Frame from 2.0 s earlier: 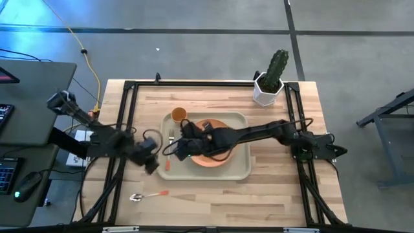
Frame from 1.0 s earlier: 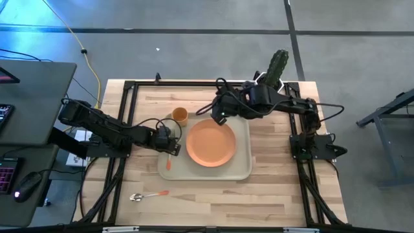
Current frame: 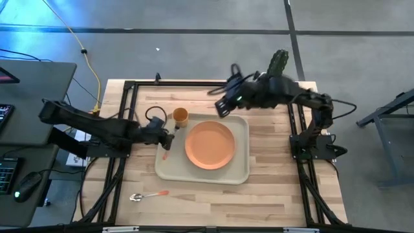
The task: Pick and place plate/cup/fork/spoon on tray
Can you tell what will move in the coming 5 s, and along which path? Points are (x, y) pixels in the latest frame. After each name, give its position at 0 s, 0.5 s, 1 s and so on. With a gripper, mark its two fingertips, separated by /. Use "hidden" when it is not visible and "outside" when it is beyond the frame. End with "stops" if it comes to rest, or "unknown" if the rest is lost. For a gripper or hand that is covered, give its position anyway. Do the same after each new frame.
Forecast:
fork with orange handle: (171, 142) (179, 137) (193, 139) (207, 140) (231, 145) (240, 151) (238, 151) (238, 148) (237, 144) stops
robot's left gripper: (173, 137)/(173, 137) (181, 130)/(181, 130) (183, 125)/(184, 125) (186, 126)/(186, 126) (181, 136)/(183, 139) (173, 143)/(176, 146) (173, 144)/(176, 147) (172, 145)/(175, 147) (168, 145)/(171, 147) (162, 149)/(164, 152) (146, 171)/(146, 176)
robot's right gripper: (222, 100)/(227, 97) (191, 116)/(198, 111) (186, 116)/(192, 109) (192, 113)/(192, 113) (231, 125)/(231, 125) (238, 133)/(238, 133) (238, 138)/(238, 138) (239, 131)/(241, 128) (233, 135)/(236, 130) (229, 137)/(232, 133) (223, 133)/(227, 129)

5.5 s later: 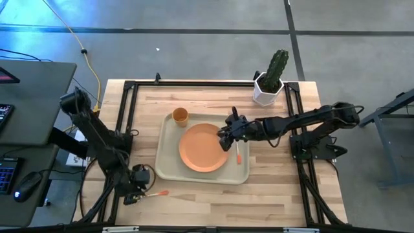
spoon with orange handle: (149, 195) (150, 195) (152, 194) (163, 187) (180, 176) (198, 165) (206, 160) (213, 155) (233, 151) (234, 150) (230, 148)
robot's left gripper: (146, 189)/(145, 194) (149, 194)/(148, 198) (147, 191)/(147, 191) (169, 178)/(169, 178) (195, 166)/(195, 166) (203, 158)/(203, 158) (206, 151)/(206, 151) (208, 141)/(208, 141) (194, 135)/(194, 135) (193, 130)/(193, 130) (191, 122)/(191, 122)
robot's right gripper: (217, 134)/(221, 129) (217, 144)/(220, 139) (213, 149)/(217, 144) (206, 152)/(207, 148) (205, 146)/(206, 141) (201, 142)/(203, 135) (202, 140)/(203, 134) (207, 134)/(207, 134) (232, 132)/(232, 132) (232, 133)/(232, 133) (229, 131)/(230, 130)

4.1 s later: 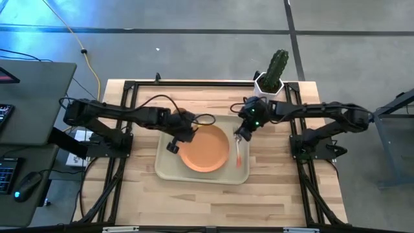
spoon with orange handle: (238, 151) (233, 150) (230, 147) stops
robot's left gripper: (192, 136)/(192, 136) (194, 127)/(194, 127) (190, 122)/(190, 122) (183, 112)/(183, 113) (173, 111)/(173, 111) (166, 114)/(166, 114) (163, 118)/(163, 118) (164, 121)/(164, 121) (164, 121)/(164, 121) (164, 126)/(164, 126) (165, 127)/(165, 127)
robot's right gripper: (235, 133)/(235, 133) (232, 134)/(232, 134) (229, 131)/(230, 129) (228, 113)/(230, 109) (245, 112)/(245, 112) (261, 117)/(261, 117) (268, 120)/(268, 120) (268, 121)/(268, 121) (261, 127)/(261, 127) stops

